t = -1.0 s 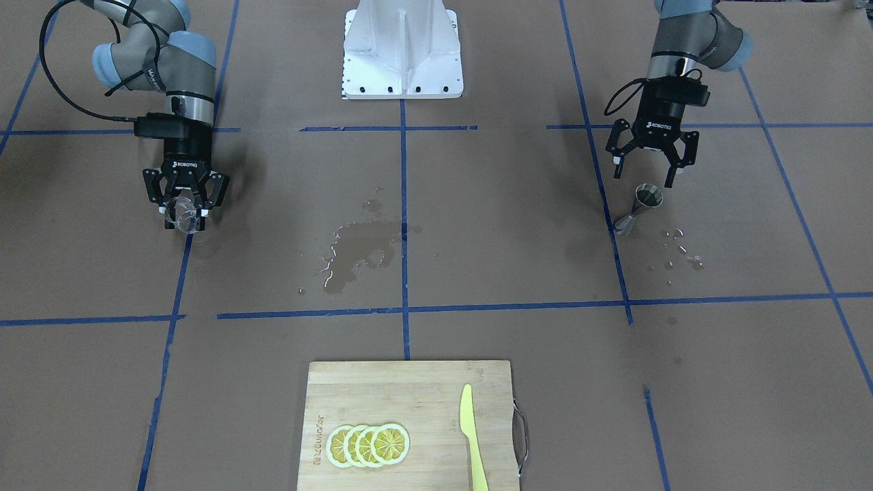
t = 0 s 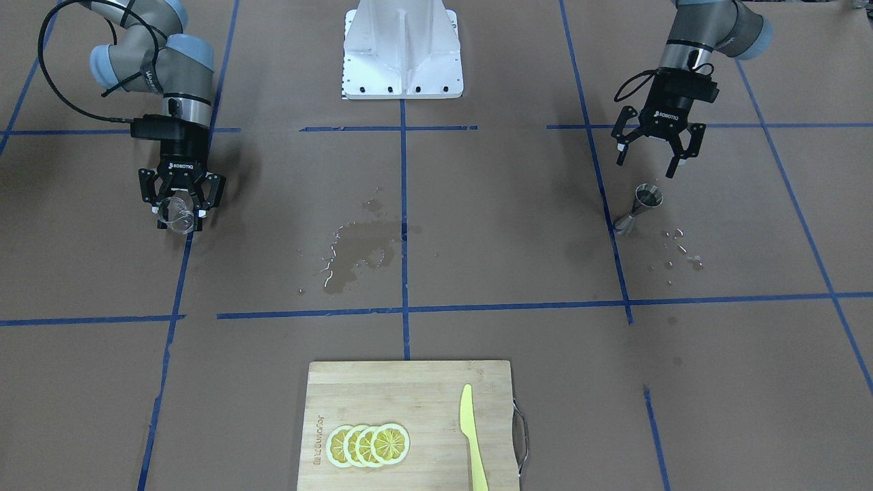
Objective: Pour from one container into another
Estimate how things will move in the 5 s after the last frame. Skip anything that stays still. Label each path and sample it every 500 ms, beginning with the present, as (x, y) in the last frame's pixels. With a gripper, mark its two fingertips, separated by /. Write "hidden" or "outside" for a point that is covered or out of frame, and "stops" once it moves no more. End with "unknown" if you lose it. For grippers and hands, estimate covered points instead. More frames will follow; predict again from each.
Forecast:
robot's left gripper: (668, 176)/(622, 164) (664, 170)/(619, 157) (662, 160)/(617, 145) (661, 156)/(616, 140) (659, 150)/(615, 132) (654, 132)/(610, 110) (706, 114)/(653, 89) (776, 143)/(712, 119) (771, 166)/(707, 140) (816, 214)/(748, 188) outside/(859, 227)
robot's right gripper: (202, 232)/(158, 229) (204, 231)/(155, 227) (197, 231)/(148, 226) (197, 220)/(147, 216) (192, 186)/(142, 186) (186, 145)/(135, 149) (179, 136)/(127, 139) (163, 136)/(109, 138) (87, 138)/(23, 142) (11, 155)/outside outside

